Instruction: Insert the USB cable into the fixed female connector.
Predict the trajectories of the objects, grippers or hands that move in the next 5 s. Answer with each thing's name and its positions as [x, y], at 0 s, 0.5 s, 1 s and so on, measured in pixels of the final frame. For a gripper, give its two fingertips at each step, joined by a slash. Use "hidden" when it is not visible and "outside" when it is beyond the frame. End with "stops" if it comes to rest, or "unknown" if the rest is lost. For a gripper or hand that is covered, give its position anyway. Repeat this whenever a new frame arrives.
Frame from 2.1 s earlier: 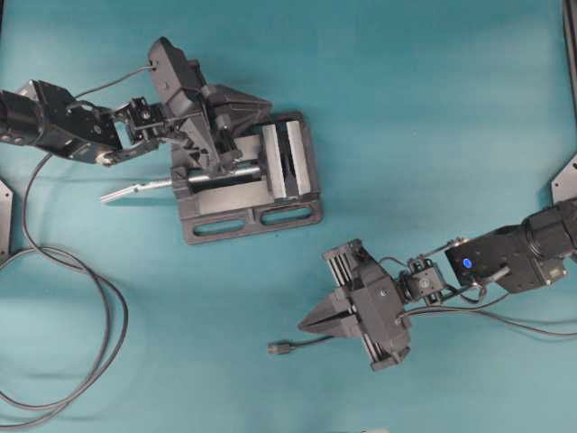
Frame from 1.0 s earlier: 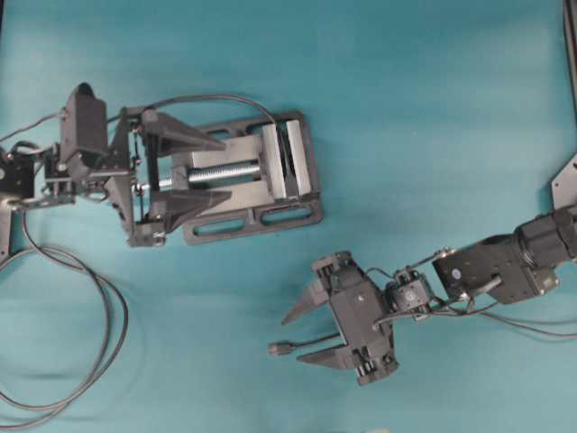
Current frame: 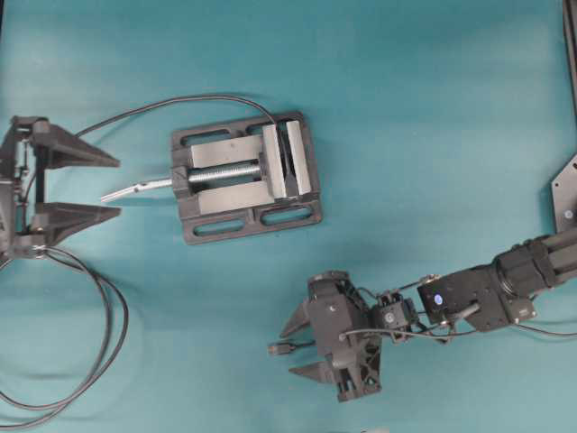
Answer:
black USB cable plug: [280, 347] [280, 347] [280, 347] [280, 348] [280, 349] [280, 349] [280, 319] [281, 290] [292, 270] [303, 253] [302, 243]
robot's left gripper: [126, 159]/[127, 221] [100, 170]/[100, 229] [94, 170]/[93, 229] [88, 169]/[86, 229] [87, 172]/[86, 231] [84, 176]/[84, 231] stops
robot's right gripper: [287, 375]/[277, 332] [289, 369]/[282, 335] [295, 371]/[290, 346] [294, 373]/[289, 350] [294, 369]/[290, 354] [291, 364]/[288, 348] [281, 320]/[283, 304] [287, 286]/[295, 272] [297, 264]/[309, 255] [306, 255]/[320, 248] [305, 244]/[320, 238]

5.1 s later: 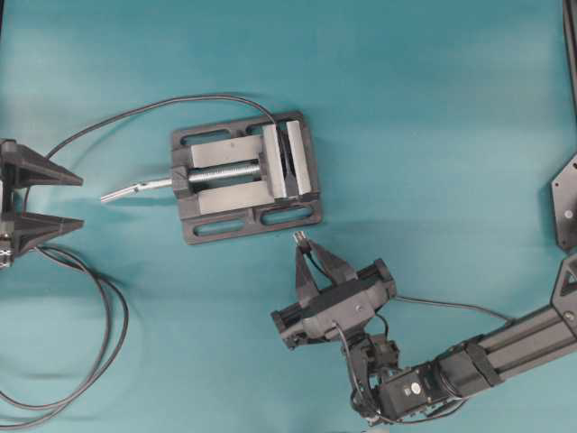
black USB cable plug: [302, 241] [301, 236] [300, 226] [299, 215] [297, 210] [296, 207] [295, 207] [295, 206] [295, 205] stops
robot's right gripper: [307, 242]/[321, 237] [306, 236]/[321, 232] [304, 224]/[320, 220] [304, 215]/[319, 212] [302, 210]/[318, 208] [302, 208]/[318, 205] [299, 206]/[315, 203] [294, 203]/[310, 200] [293, 201]/[308, 199] [293, 197]/[309, 194] [297, 189]/[313, 187]

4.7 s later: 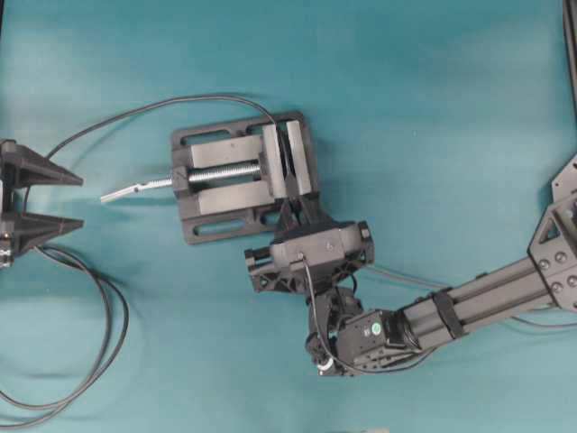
robot's right gripper: [295, 190]/[311, 188] [298, 188]/[314, 186] [298, 187]/[314, 184] [286, 191]/[302, 188] [286, 188]/[302, 185] [286, 188]/[301, 185] [282, 192]/[303, 187] [274, 210]/[311, 199] [300, 234]/[334, 215] [352, 227]/[376, 196] [402, 191]/[418, 155]

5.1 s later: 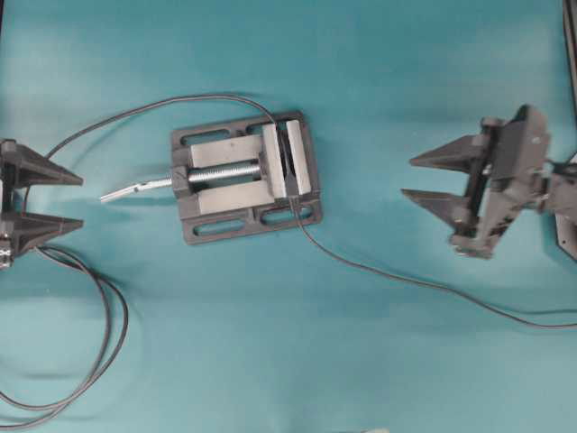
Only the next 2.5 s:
robot's right gripper: [410, 190]/[424, 153] [459, 200]/[463, 168] [466, 210]/[468, 181] [468, 228]/[467, 200] [478, 265]/[473, 238] [479, 265]/[473, 238]

